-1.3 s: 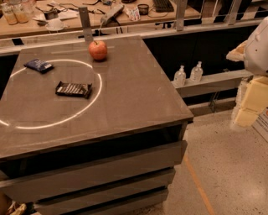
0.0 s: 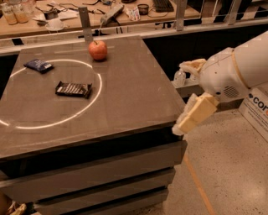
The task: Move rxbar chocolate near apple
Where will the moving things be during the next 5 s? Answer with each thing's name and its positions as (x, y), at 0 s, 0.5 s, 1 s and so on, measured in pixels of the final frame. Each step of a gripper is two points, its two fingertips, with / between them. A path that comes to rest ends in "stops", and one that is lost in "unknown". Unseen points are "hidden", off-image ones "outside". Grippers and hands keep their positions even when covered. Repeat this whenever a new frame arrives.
black chocolate RXBAR: (74, 90) (74, 90) (74, 90) (74, 90) (74, 90) (74, 90) (74, 90) (74, 90) (72, 91) (81, 85) (97, 65)
robot gripper with yellow fingers: (176, 131)/(181, 66) (162, 124)/(171, 62) (148, 116)/(162, 58) (132, 106)/(148, 55) (110, 101)/(123, 58) (93, 103)/(106, 63) (82, 104)/(94, 66) (74, 104)/(84, 69) (71, 102)/(76, 82) (80, 90)/(84, 77) (95, 70)/(102, 56)

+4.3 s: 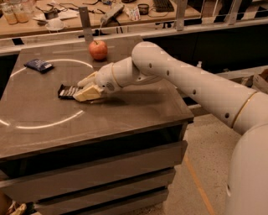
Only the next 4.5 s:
black chocolate RXBAR: (76, 92) (92, 72) (106, 55) (117, 46) (123, 48) (121, 51) (119, 53) (122, 61) (123, 64) (123, 64)
robot gripper with yellow fingers: (75, 97)/(78, 84) (90, 76)/(96, 63) (104, 60)/(110, 48) (114, 51)/(121, 40) (120, 52)/(127, 42) (118, 54)/(125, 44) (115, 55)/(124, 47) (108, 64)/(128, 43) (113, 65)/(143, 37) (124, 60)/(165, 26)

